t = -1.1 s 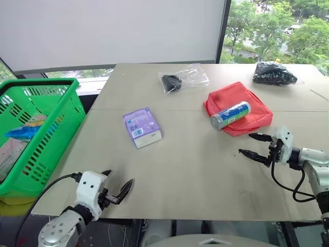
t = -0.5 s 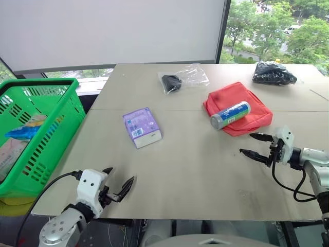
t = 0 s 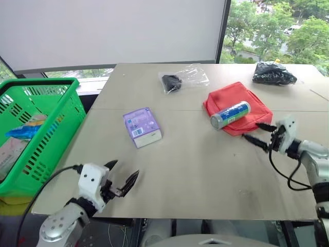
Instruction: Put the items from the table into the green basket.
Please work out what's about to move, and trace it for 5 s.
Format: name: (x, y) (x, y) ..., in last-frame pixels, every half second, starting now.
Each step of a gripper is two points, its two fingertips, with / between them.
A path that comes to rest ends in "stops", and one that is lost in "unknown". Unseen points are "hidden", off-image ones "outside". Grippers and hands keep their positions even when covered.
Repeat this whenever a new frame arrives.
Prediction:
red fabric pouch: (238, 109) (238, 109) (239, 109) (238, 109) (231, 107) (230, 98) (250, 84) (292, 89) (293, 100) (295, 104) (293, 107)
green and blue cylindrical canister: (230, 115) (231, 115) (234, 116) (234, 117) (228, 117) (223, 115) (214, 114) (205, 113) (208, 114) (212, 114) (207, 114)
left gripper: (118, 160)/(139, 170) (143, 129)/(163, 148) (141, 126)/(162, 145) (143, 128)/(164, 148) (144, 128)/(164, 148) (144, 129)/(164, 148) (146, 124)/(166, 143) (147, 116)/(168, 135) (146, 120)/(166, 139) (141, 125)/(162, 144) (142, 121)/(163, 141)
right gripper: (242, 135)/(256, 124) (253, 113)/(269, 110) (258, 117)/(271, 112) (261, 116)/(268, 112) (257, 109)/(263, 107) (258, 93)/(262, 91) (276, 81)/(281, 78) (294, 86)/(305, 82) (224, 96)/(245, 88) (202, 117)/(218, 107) (198, 124)/(213, 119)

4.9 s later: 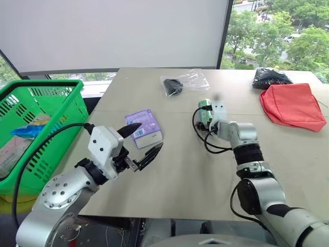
red fabric pouch: (293, 106) (292, 106) (291, 105) (290, 103) (293, 106) (297, 109) (300, 111) (292, 107) (290, 107) (292, 108) (294, 110)
green and blue cylindrical canister: (207, 114) (191, 110) (171, 105) (151, 100) (106, 118) (49, 140) hidden hidden hidden hidden hidden
purple tissue pack: (144, 129) (143, 129) (142, 129) (141, 129) (143, 128) (146, 127) (148, 127) (144, 128) (124, 128) (78, 126) (33, 123)
left gripper: (142, 123)/(163, 143) (142, 113)/(163, 125) (142, 103)/(162, 106) (142, 93)/(161, 86) (99, 95)/(116, 89) (44, 98)/(60, 92) (12, 96)/(40, 92) (89, 121)/(112, 119) (105, 130)/(123, 127) (61, 125)/(75, 119) (18, 119)/(26, 112)
right gripper: (197, 125)/(214, 119) (186, 123)/(200, 114) (171, 121)/(184, 107) (156, 119)/(168, 100) (159, 119)/(170, 98) (162, 118)/(172, 96) (171, 120)/(179, 98) (185, 130)/(193, 108) (184, 130)/(193, 108) (168, 121)/(179, 99) (153, 111)/(164, 89)

